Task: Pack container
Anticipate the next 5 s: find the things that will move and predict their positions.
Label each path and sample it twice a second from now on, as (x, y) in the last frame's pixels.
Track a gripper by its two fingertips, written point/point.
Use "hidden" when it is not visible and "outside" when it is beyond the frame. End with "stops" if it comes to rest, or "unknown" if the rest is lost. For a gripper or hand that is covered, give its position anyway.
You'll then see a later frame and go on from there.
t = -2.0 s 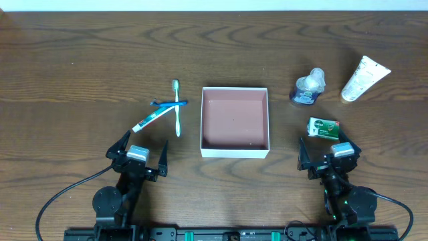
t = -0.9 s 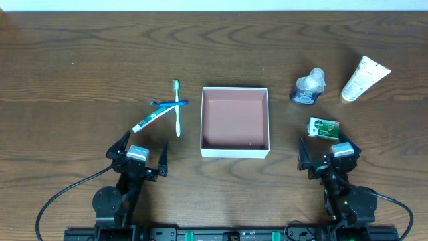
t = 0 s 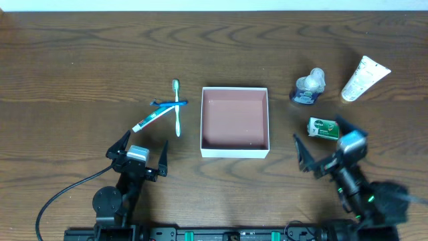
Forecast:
white lotion tube: (364, 78) (364, 78) (364, 78) (361, 78) (358, 77) (359, 67) (354, 31) (258, 54) (219, 82) (214, 87) (211, 87)
right gripper: (294, 134)/(336, 116) (289, 60)/(334, 47) (358, 54)/(381, 74) (362, 60)/(379, 68) (366, 66)/(376, 63) (373, 62)/(379, 51) (368, 32)/(372, 22) (265, 51)/(271, 43) (214, 70)/(222, 70) (208, 79)/(216, 79) (205, 80)/(213, 80)

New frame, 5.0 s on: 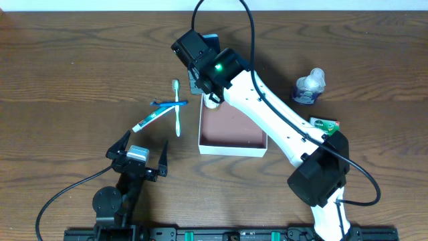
clear pump bottle with blue label: (308, 88) (308, 88) (308, 88) (308, 88) (308, 88) (307, 89) (313, 95) (301, 87) (262, 80) hidden (233, 95)
right gripper: (205, 80)/(213, 80) (201, 83)/(218, 82) (278, 54)/(324, 57) (320, 72)/(348, 75) (309, 71)/(334, 77) (309, 78)/(325, 80) (311, 81)/(321, 82) (301, 72)/(310, 74) (257, 76)/(266, 78) (236, 88)/(245, 88) (230, 86)/(239, 86)

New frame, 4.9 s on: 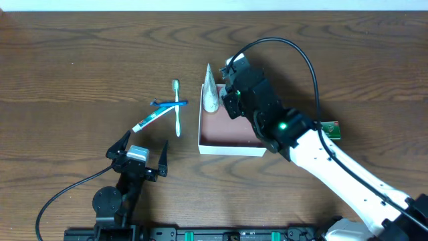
right gripper: (230, 86)/(239, 86) (229, 85)/(238, 85) (225, 87)/(241, 85) (239, 91)/(266, 90) (280, 98)/(321, 101) (312, 107)/(356, 124) (314, 118)/(353, 133) (315, 122)/(349, 138) (312, 117)/(342, 137) (303, 122)/(336, 135) (299, 132)/(335, 150)

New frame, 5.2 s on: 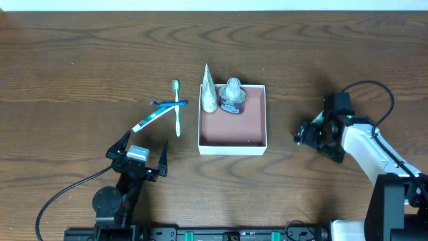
green soap bar pack: (320, 125) (320, 126) (323, 127) (324, 127) (325, 119) (323, 111) (307, 98) (277, 86) (257, 100) (259, 98) (256, 96)
right gripper: (298, 136)/(335, 155) (303, 115)/(334, 140) (308, 118)/(335, 139) (313, 120)/(336, 137) (316, 114)/(336, 125) (315, 108)/(334, 114) (298, 97)/(318, 100) (268, 86)/(288, 88) (248, 99)/(267, 99) (250, 98)/(269, 98) (247, 96)/(266, 96)

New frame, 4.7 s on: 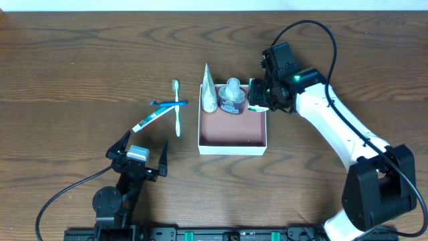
green soap bar pack: (258, 95) (254, 97) (252, 105) (251, 110) stops
left gripper: (129, 131)/(167, 141) (129, 131)/(167, 141) (129, 131)/(167, 141) (129, 131)/(167, 141) (129, 131)/(167, 141) (112, 129)/(159, 135) (99, 122)/(154, 123) (114, 109)/(160, 108) (128, 110)/(164, 114) (138, 112)/(164, 118) (146, 114)/(163, 118)
right gripper: (249, 95)/(268, 95) (245, 96)/(264, 96) (241, 97)/(265, 98) (241, 94)/(270, 96) (336, 75)/(378, 94) (345, 76)/(383, 97) (352, 76)/(388, 99) stops

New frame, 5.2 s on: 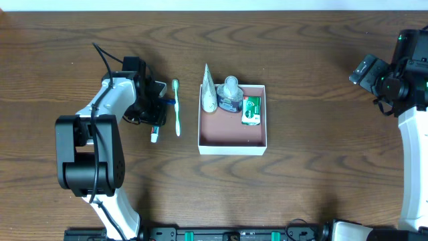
small toothpaste tube: (157, 118) (157, 122) (175, 123) (216, 119) (229, 122) (229, 128) (231, 139) stops
left gripper: (152, 116)/(162, 118) (154, 117)/(161, 120) (172, 119)/(178, 122) (210, 117)/(215, 123) (224, 119)/(225, 126) (224, 123)/(224, 131) (217, 123)/(220, 135) (172, 109)/(190, 112) (126, 95)/(161, 89) (141, 93)/(154, 100) (159, 94)/(153, 111)

